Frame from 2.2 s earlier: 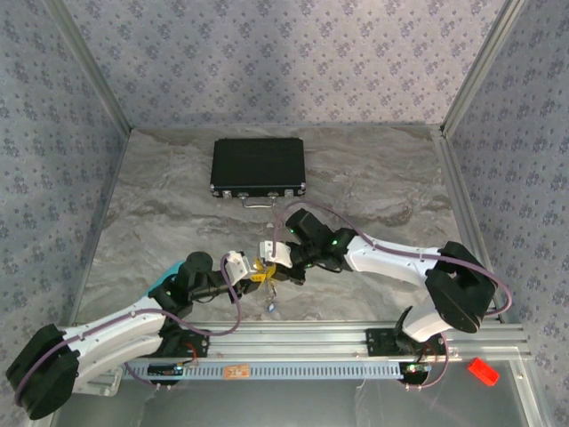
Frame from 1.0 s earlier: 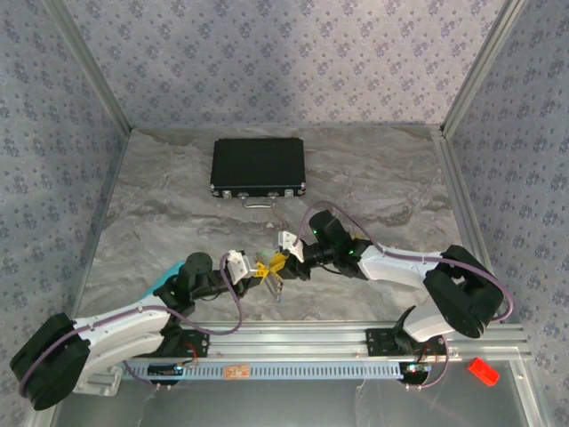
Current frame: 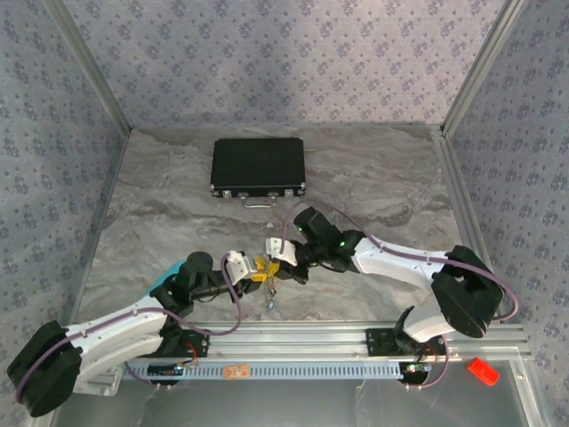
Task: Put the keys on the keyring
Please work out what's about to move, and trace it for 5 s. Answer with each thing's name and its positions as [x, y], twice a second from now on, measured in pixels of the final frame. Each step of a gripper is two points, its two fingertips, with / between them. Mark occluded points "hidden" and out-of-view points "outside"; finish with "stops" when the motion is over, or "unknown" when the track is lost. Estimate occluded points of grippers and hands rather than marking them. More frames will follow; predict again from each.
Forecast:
key with blue tag: [270, 304] [277, 302] [281, 297] [280, 299] [273, 304] [273, 304] [271, 303] [269, 303] [272, 302] [276, 300] [278, 301]
key with green tag: hidden hidden [263, 254] [262, 254] hidden [275, 254] [274, 254] [273, 254] [272, 253] [270, 253] hidden

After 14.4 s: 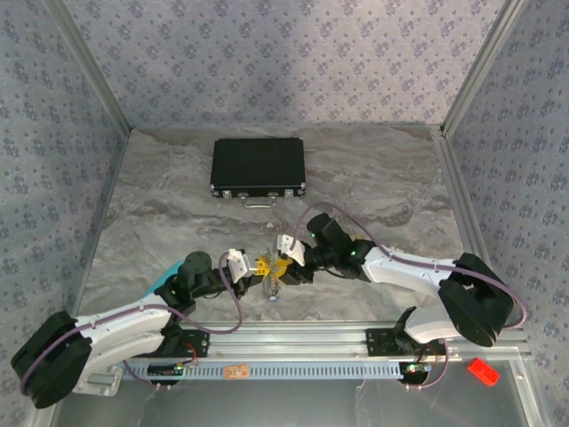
large metal keyring plate: [270, 273] [270, 272] [269, 271] [269, 272] [267, 273] [257, 271] [247, 270] [263, 267] [277, 265] stops
key with blue tag: [273, 297] [271, 297] [275, 297] [277, 296] [276, 295] [257, 293] [239, 290] [253, 289] [266, 288] stops
key with green tag: [275, 254] hidden hidden hidden [269, 259] [259, 258] [248, 258] [259, 248] [269, 240] stops
key with yellow tag: [262, 261] [262, 261] [261, 261] [259, 261] [256, 260] [248, 255] [240, 249] [259, 237] [274, 229] stops
key with yellow tag: [281, 265] [279, 266] [276, 267] [278, 266] [278, 265] [268, 263] [257, 262] [283, 263] [304, 264] stops
robot's left gripper: [270, 268]/[270, 268] [269, 268]/[269, 268] [269, 266]/[269, 266] [268, 266]/[268, 266] [267, 267]/[268, 268] [240, 236]/[263, 262] [179, 219]/[213, 218] [173, 222]/[207, 219] [165, 216]/[199, 215] [167, 212]/[199, 212] [165, 208]/[196, 208]
robot's right gripper: [275, 275]/[276, 266] [273, 280]/[274, 271] [270, 276]/[271, 270] [275, 271]/[275, 270] [278, 268]/[279, 267] [280, 263]/[280, 262] [251, 260]/[251, 259] [296, 264]/[296, 263] [319, 266]/[322, 253] [363, 210]/[384, 203] [375, 206]/[396, 203]

